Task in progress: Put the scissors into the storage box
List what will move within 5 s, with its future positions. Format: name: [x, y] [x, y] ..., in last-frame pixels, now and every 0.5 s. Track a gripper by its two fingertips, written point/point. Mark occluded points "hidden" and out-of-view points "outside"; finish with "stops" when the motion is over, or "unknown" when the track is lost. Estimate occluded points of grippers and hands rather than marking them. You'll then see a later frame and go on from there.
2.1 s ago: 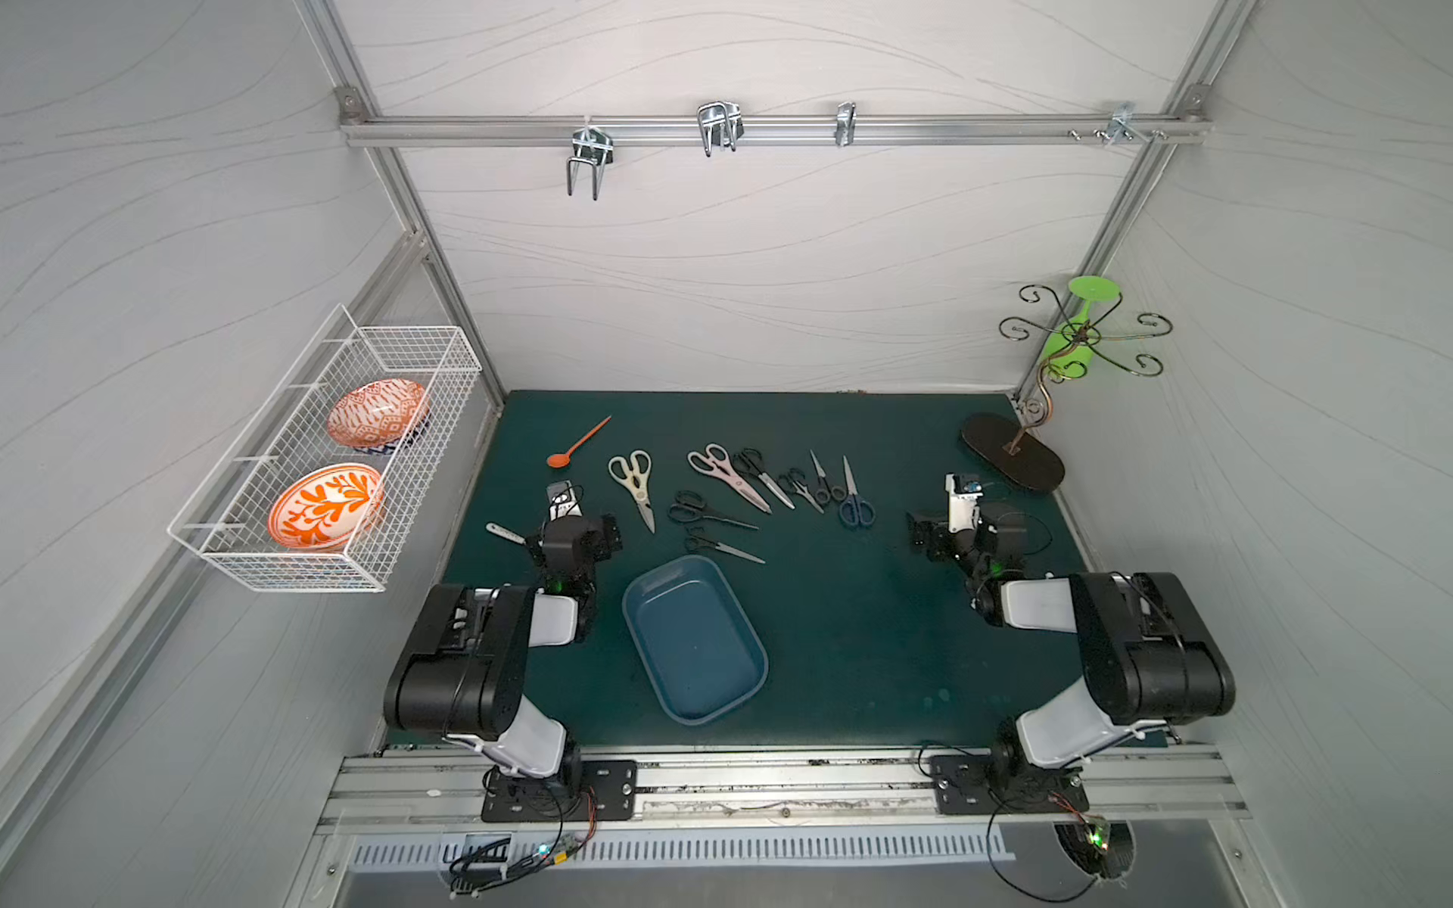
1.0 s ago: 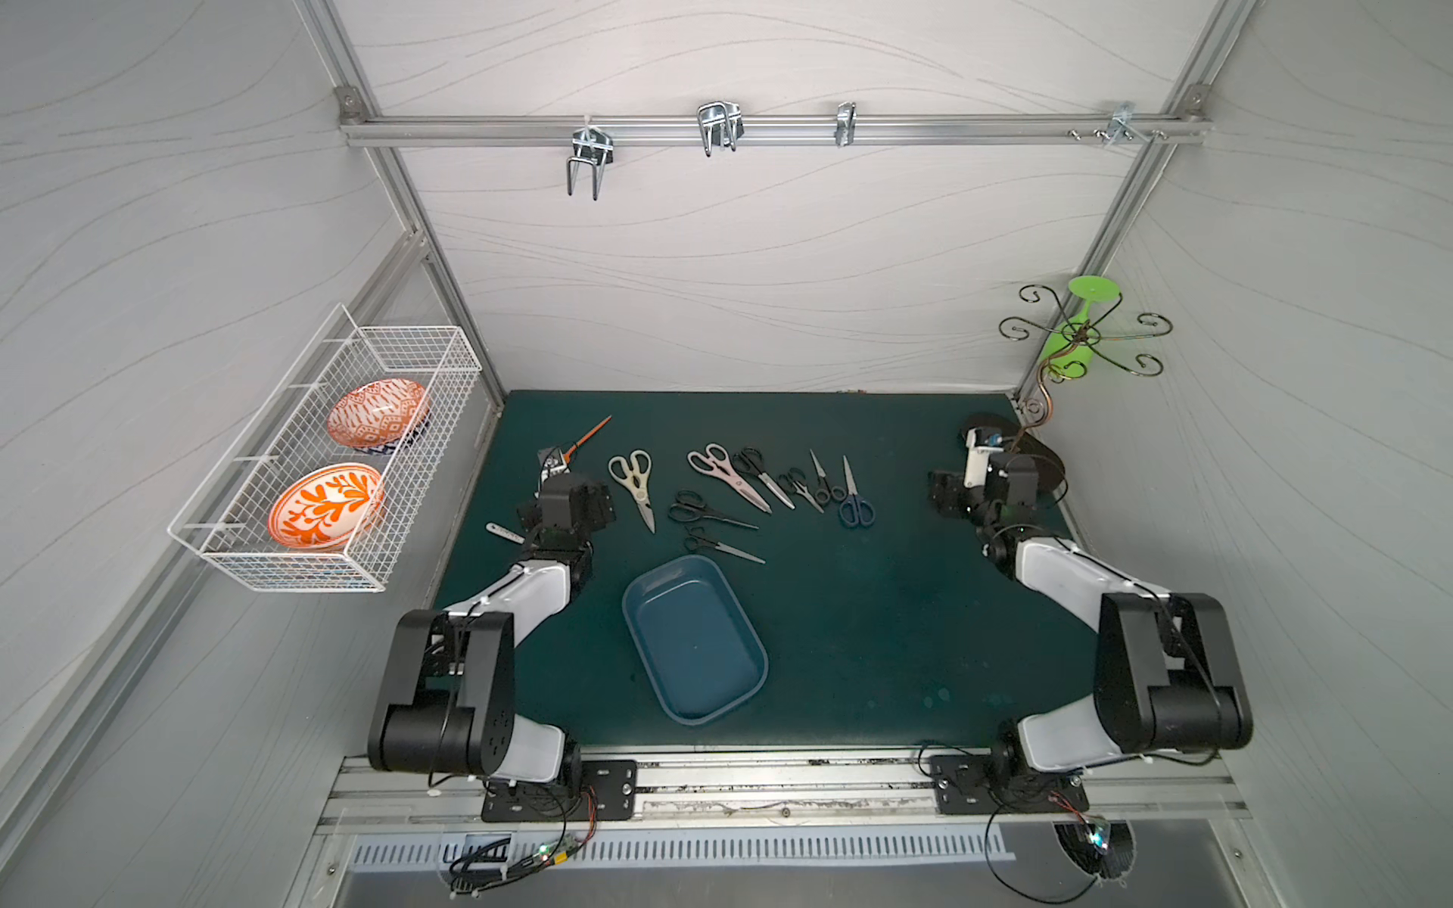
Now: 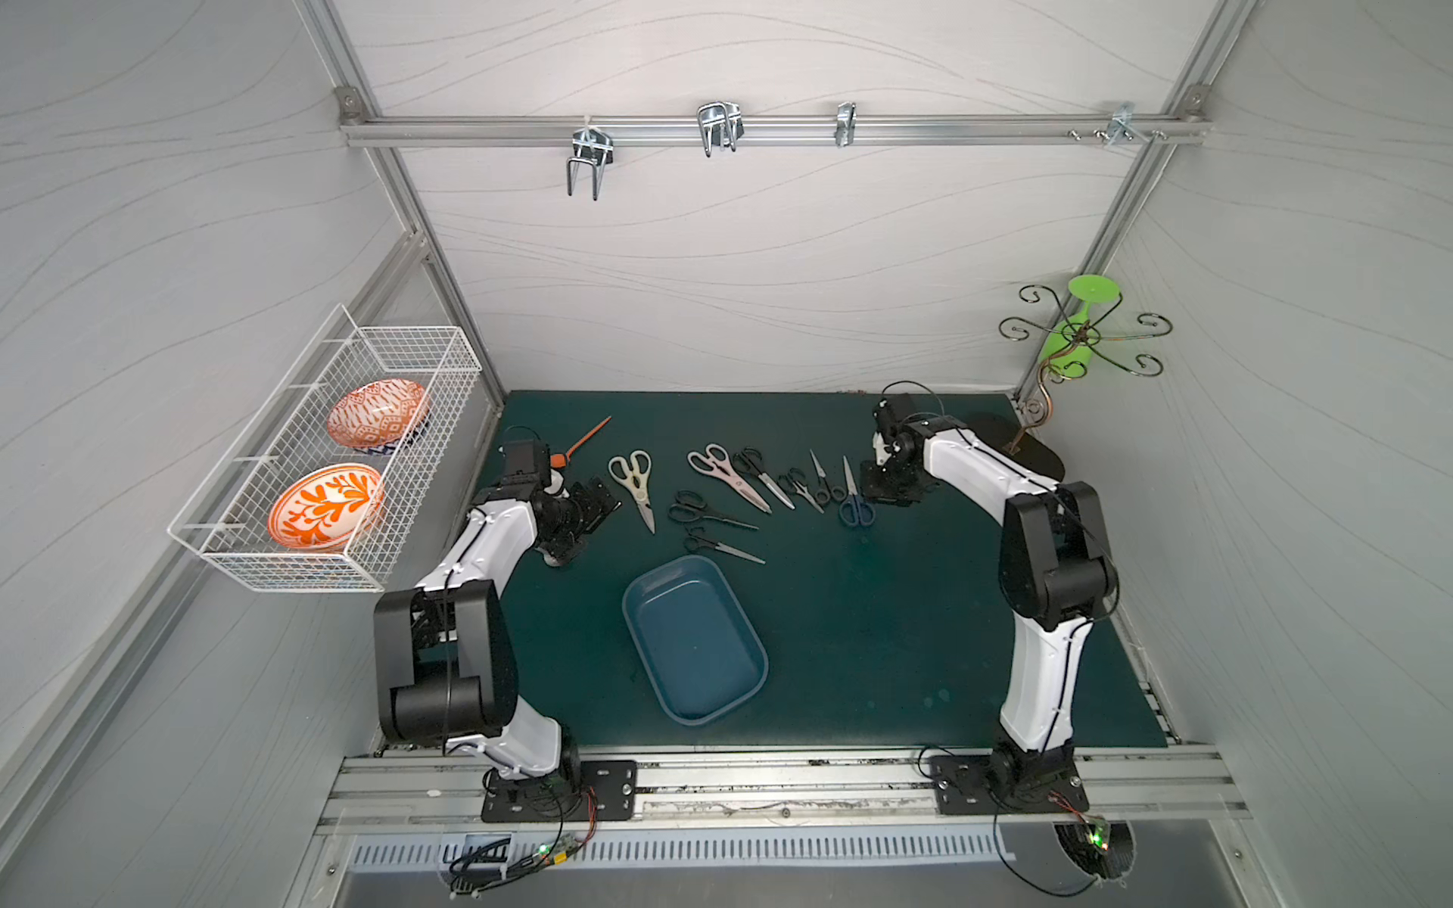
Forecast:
blue-handled scissors: [854, 499] [854, 499] [854, 499] [854, 499] [852, 495] [826, 483] [751, 556] [695, 612] [691, 631] [698, 640] [706, 642]
left gripper: [602, 481]/[618, 502] [602, 481]/[618, 502] [592, 481]/[608, 502] [584, 481]/[599, 502] [583, 481]/[599, 501] [579, 479]/[595, 499] [571, 480]/[587, 499] [560, 481]/[576, 499] [559, 481]/[576, 499] [561, 480]/[579, 498] [576, 479]/[593, 498]
right gripper: [863, 495]/[863, 468] [861, 501]/[861, 476] [861, 507]/[860, 486] [863, 511]/[861, 496] [864, 507]/[862, 498] [845, 501]/[842, 492] [779, 571]/[775, 563] [727, 626]/[722, 619] [720, 643]/[712, 634] [724, 621]/[714, 606] [760, 555]/[752, 533]

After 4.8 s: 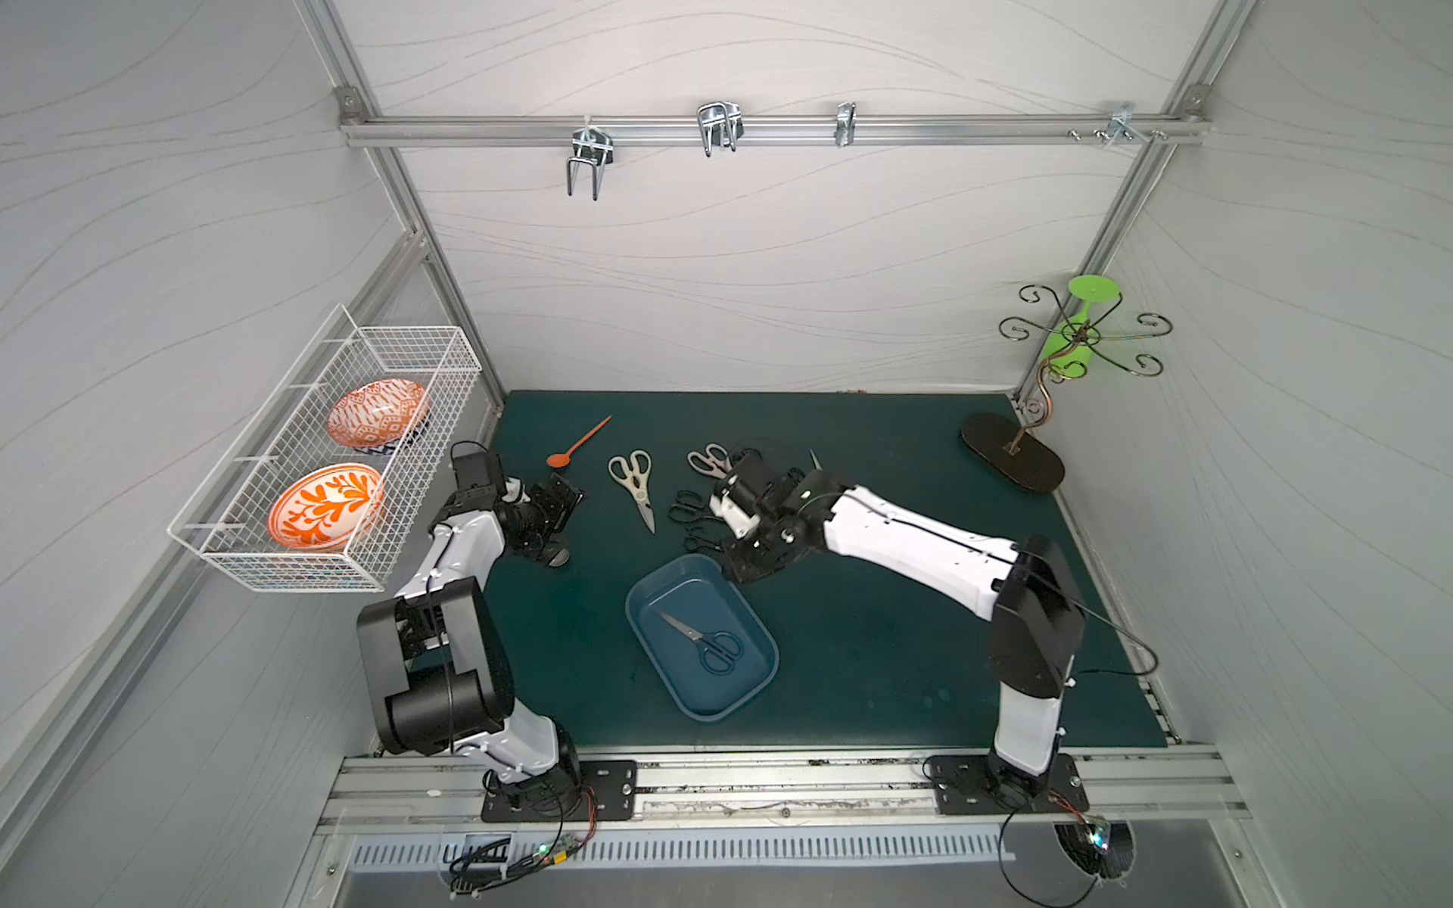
small black scissors: [826, 484] [826, 484] [826, 484] [826, 484] [826, 484] [825, 484] [817, 467] [759, 527] [730, 575] [720, 606] [712, 633]
left gripper: [565, 479]/[584, 497] [597, 479]/[613, 499] [599, 479]/[615, 499] [599, 479]/[615, 499] [599, 479]/[615, 499] [599, 479]/[615, 499] [599, 479]/[615, 499] [599, 479]/[615, 499] [595, 480]/[611, 499] stops
right gripper: [731, 581]/[720, 561] [818, 502]/[818, 478] [831, 491]/[830, 469] [837, 487]/[835, 466] [833, 493]/[830, 475] [833, 493]/[829, 482] [833, 481]/[829, 472] [782, 538]/[777, 529] [752, 584]/[747, 575] [737, 615]/[731, 608] [726, 642]/[716, 634]

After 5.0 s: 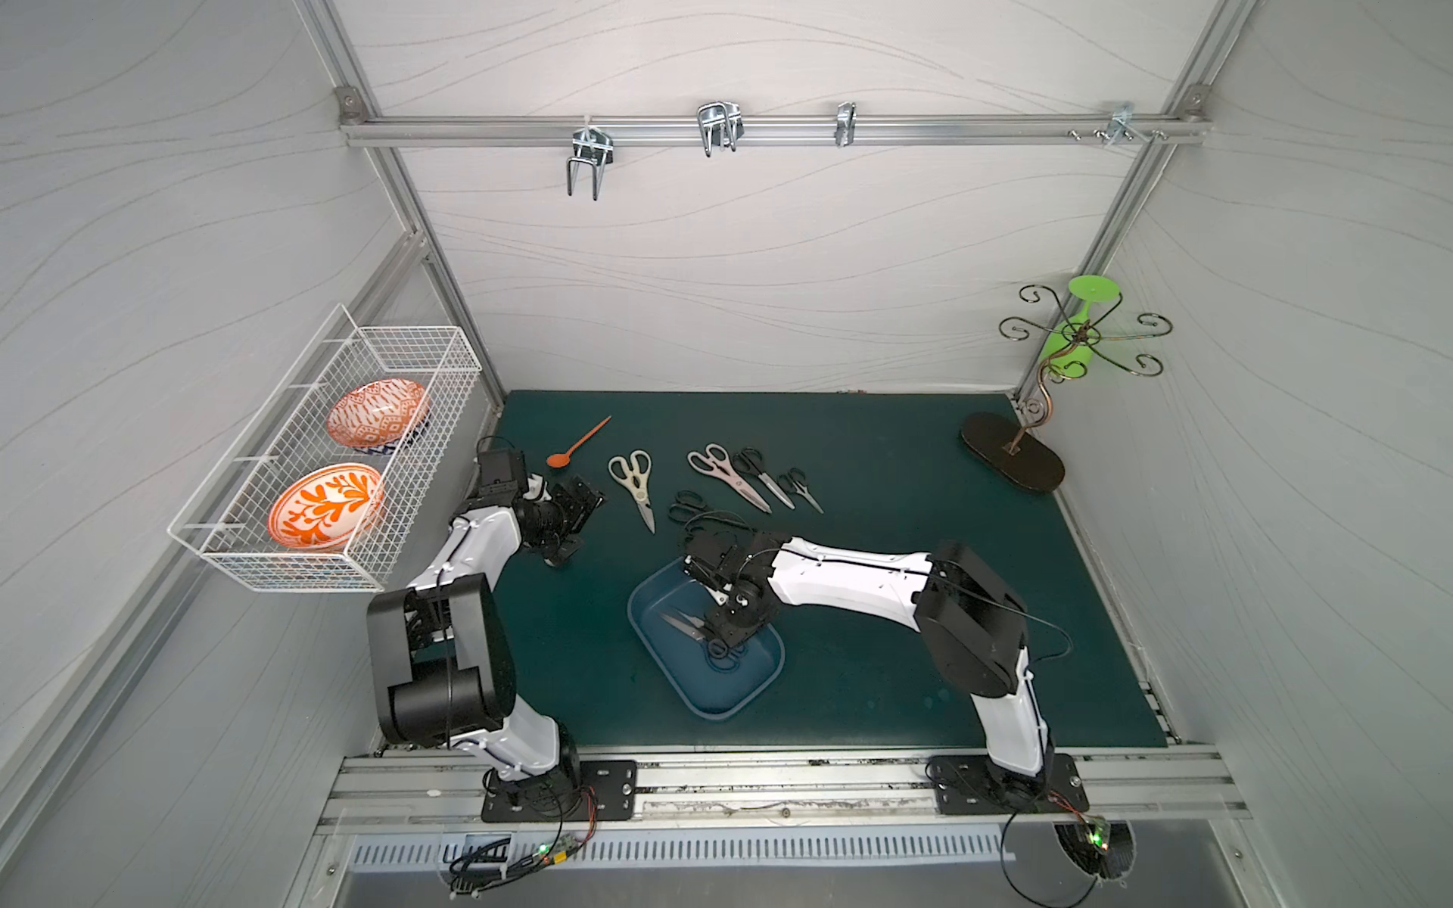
small black scissors: [801, 486] [801, 486] [801, 486] [801, 486] [801, 486] [801, 486] [801, 486] [802, 484] [805, 479] [775, 500] [714, 596]
right gripper: [726, 642]/[715, 633] [730, 607]/[716, 587] [774, 506]/[767, 482] [785, 496]/[776, 475] [795, 485]/[785, 467] [801, 478]/[791, 465] [801, 477]/[794, 469] [804, 474]/[797, 467] [805, 467]/[799, 460] [776, 487]/[771, 480] [713, 580]/[705, 573]

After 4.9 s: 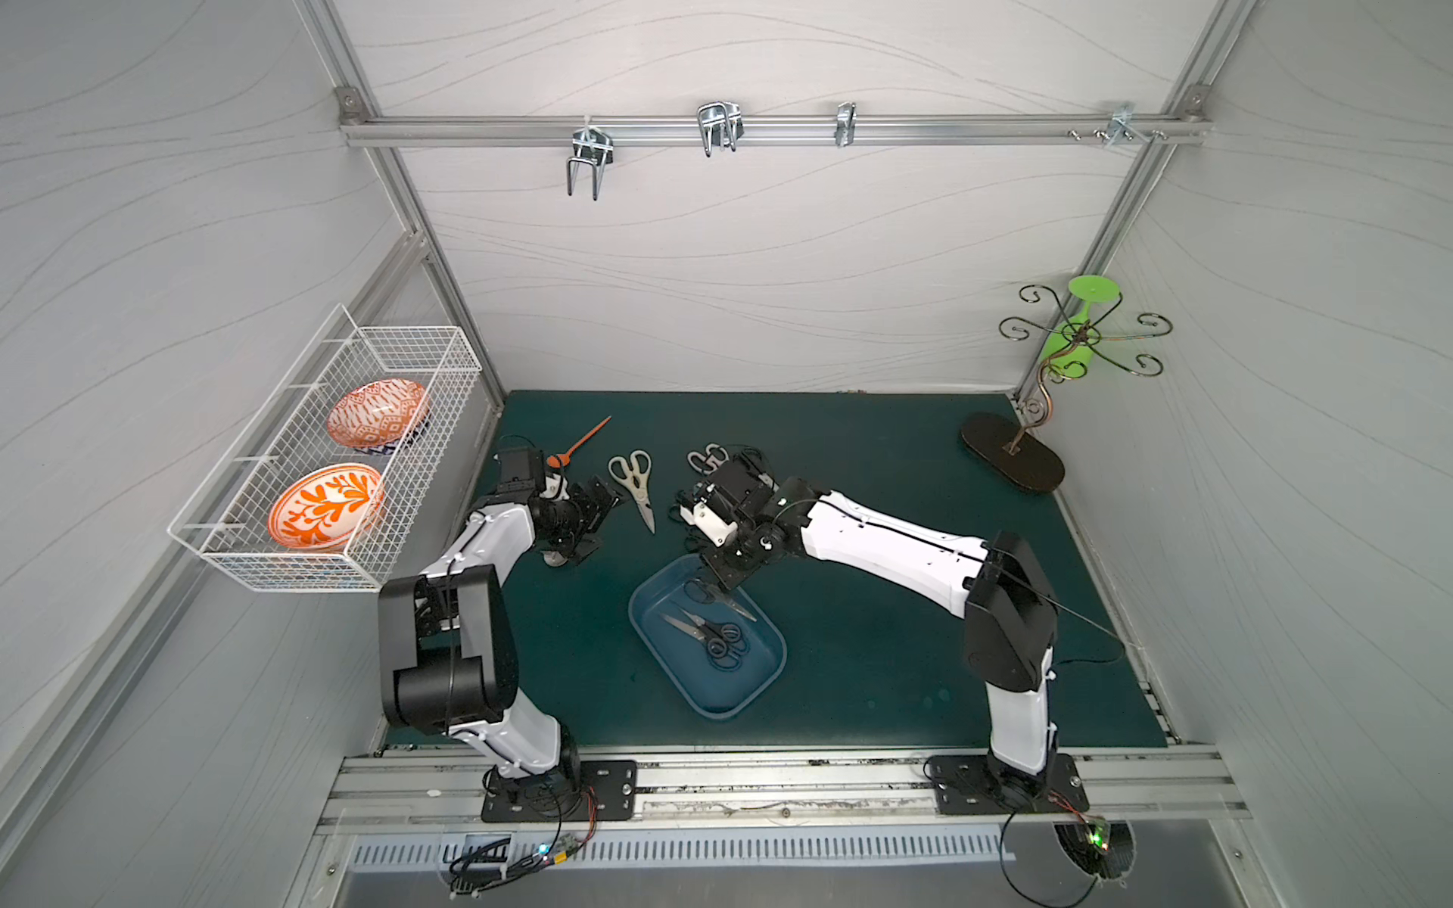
large black-handled scissors: [761, 474] [761, 474] [761, 474] [761, 474] [761, 474] [761, 474] [762, 475] [764, 476] [767, 477] [797, 505] [818, 524]
right gripper: [713, 581]/[706, 574] [713, 577]/[702, 566] [713, 572]/[697, 557] [729, 532]/[715, 513] [759, 474]/[750, 453] [766, 471]/[757, 452] [762, 470]/[753, 453] [760, 469]/[752, 456] [758, 468]/[751, 459] [786, 492]/[780, 484] [806, 509]/[799, 501]

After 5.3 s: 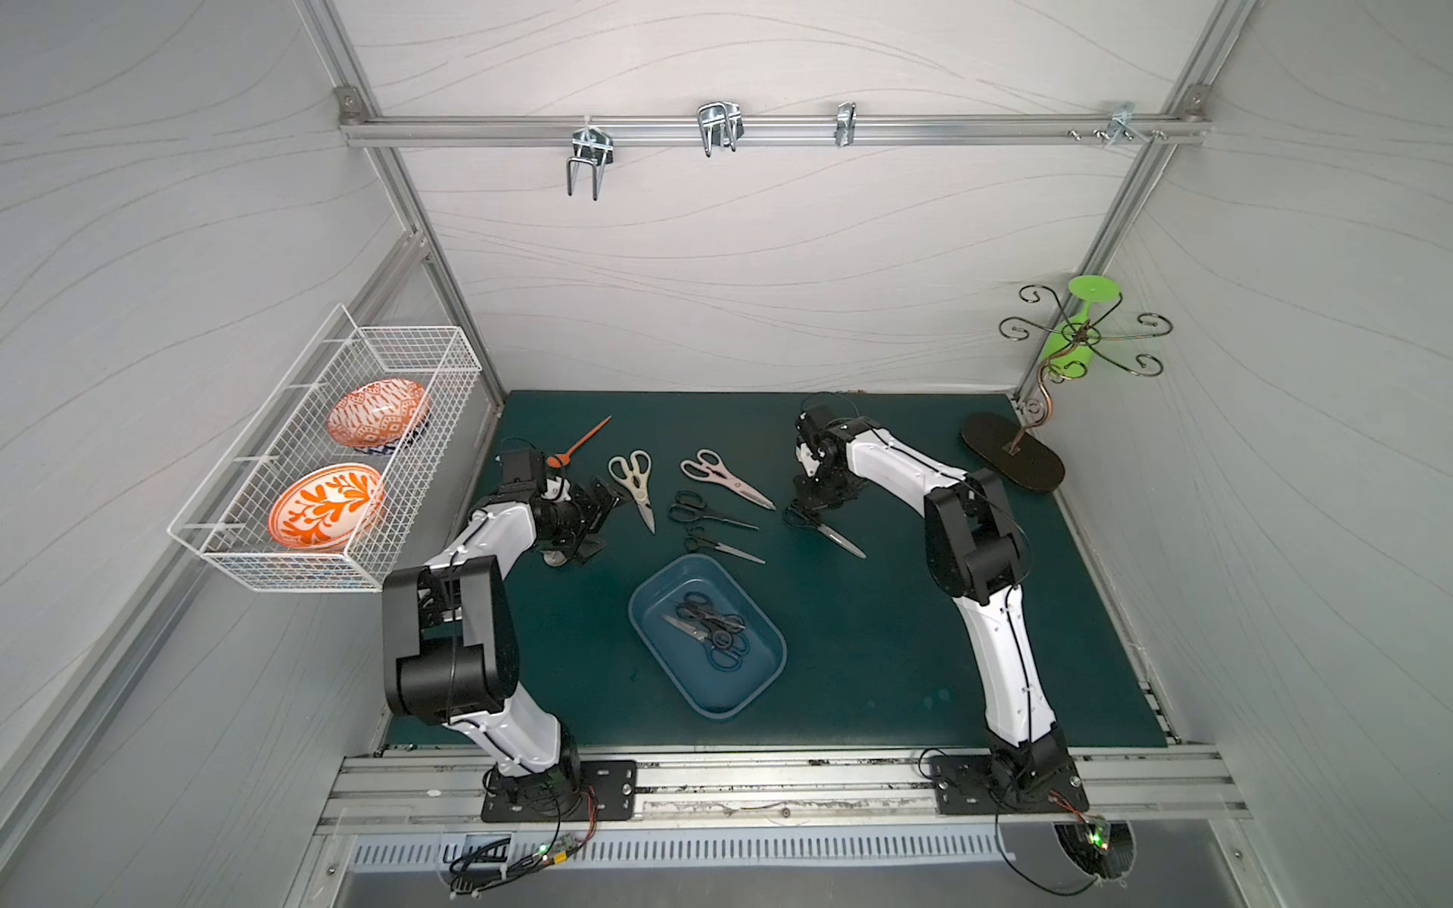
blue-handled scissors: [711, 642] [711, 642] [711, 642] [711, 642] [711, 642] [711, 642] [711, 642] [712, 642] [757, 608] [791, 585] [806, 577]
small black scissors: [715, 631] [715, 631] [715, 631] [715, 631] [715, 631] [715, 631] [715, 631] [717, 630] [763, 596] [797, 575] [813, 567]
small black scissors: [706, 613] [706, 613] [706, 613] [706, 613] [706, 613] [706, 613] [706, 613] [709, 609] [762, 572] [802, 552] [820, 547]
large black-handled scissors: [820, 524] [810, 506] [735, 575] [717, 627] [713, 625] [713, 624] [713, 624] [716, 622] [761, 585] [802, 564] [826, 558]
blue storage box: [708, 636] [708, 636] [708, 636] [708, 636] [708, 636] [708, 636] [708, 636] [710, 634] [769, 583] [812, 557] [831, 554]
left gripper: [604, 481]/[620, 499] [604, 481]/[620, 499] [588, 482]/[605, 502] [565, 484]/[584, 502] [565, 484]/[584, 502] [565, 484]/[584, 502] [565, 484]/[584, 502] [567, 484]/[585, 502] [572, 484]/[590, 502] [587, 486]/[604, 505] [599, 478]/[615, 498]
right gripper: [806, 511]/[799, 504] [804, 488]/[797, 481] [726, 556]/[720, 549] [704, 611]/[697, 604] [720, 591]/[706, 577] [740, 590]/[725, 572] [747, 601]/[737, 587] [748, 600]/[741, 590] [809, 559]/[805, 550] [852, 537]/[851, 527] [868, 525]/[869, 511]

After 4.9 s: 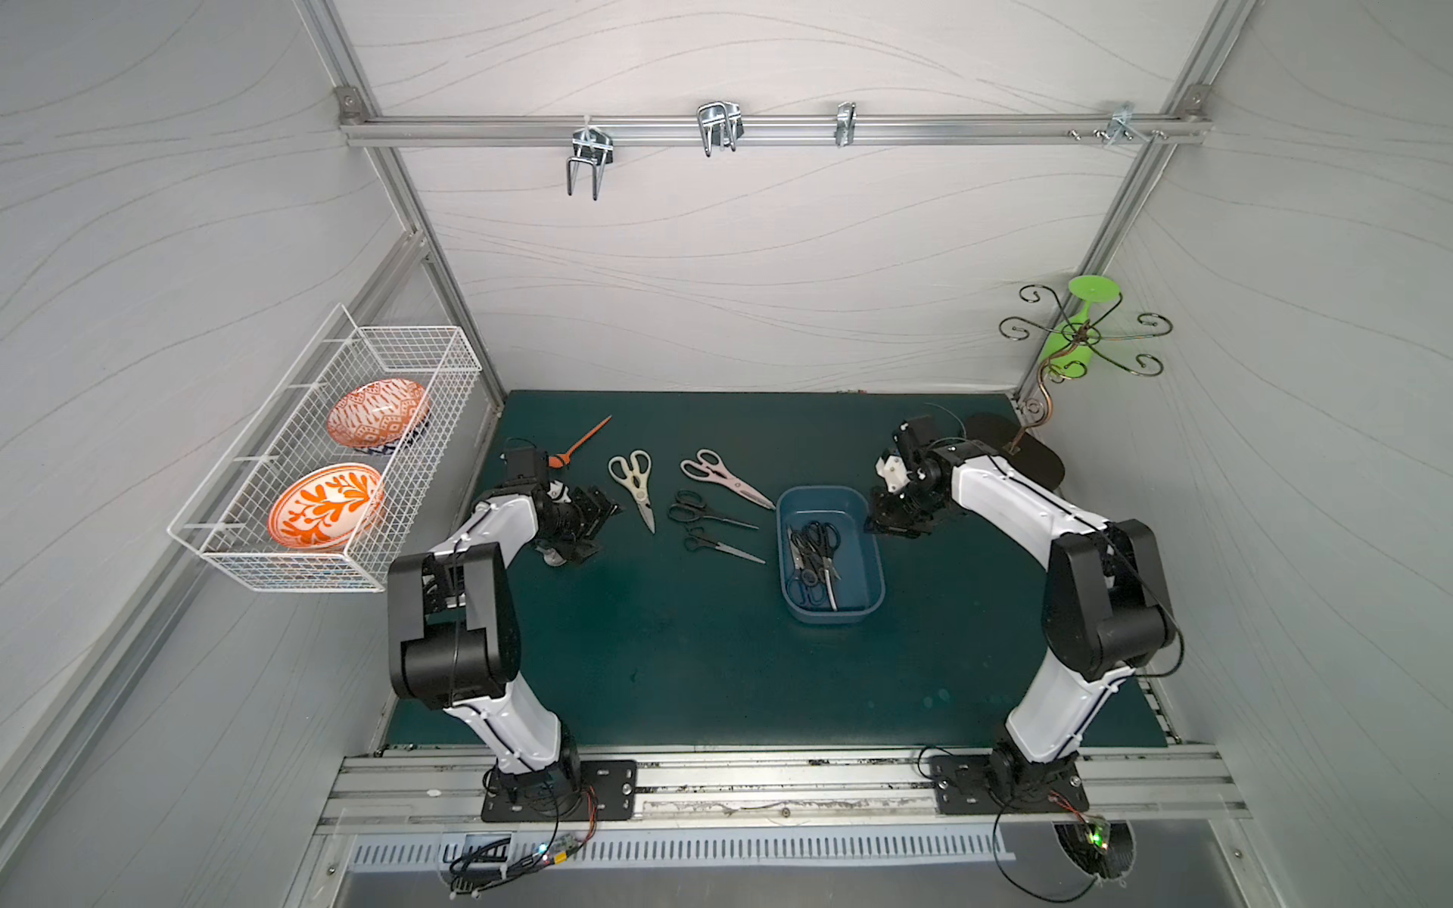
cream-handled scissors: [636, 484] [636, 484] [636, 484] [636, 484] [636, 484] [632, 487] [632, 492] [679, 495] [780, 502] [826, 524] [826, 545]
left gripper: [602, 488]/[618, 508] [588, 438]/[604, 459] [611, 445]/[624, 461] [613, 451]/[627, 464] [615, 456]/[629, 468] [619, 462]/[628, 469] [622, 465]/[629, 469] [667, 463]/[673, 468] [767, 470]/[774, 474] [815, 491]/[822, 495] [817, 515]/[824, 520]
right gripper: [869, 531]/[869, 520] [863, 499]/[867, 477] [854, 497]/[860, 474] [855, 494]/[863, 472] [856, 490]/[865, 470] [856, 490]/[865, 470] [855, 492]/[864, 471] [864, 498]/[873, 475] [895, 505]/[904, 483] [917, 508]/[929, 485] [917, 506]/[929, 484]

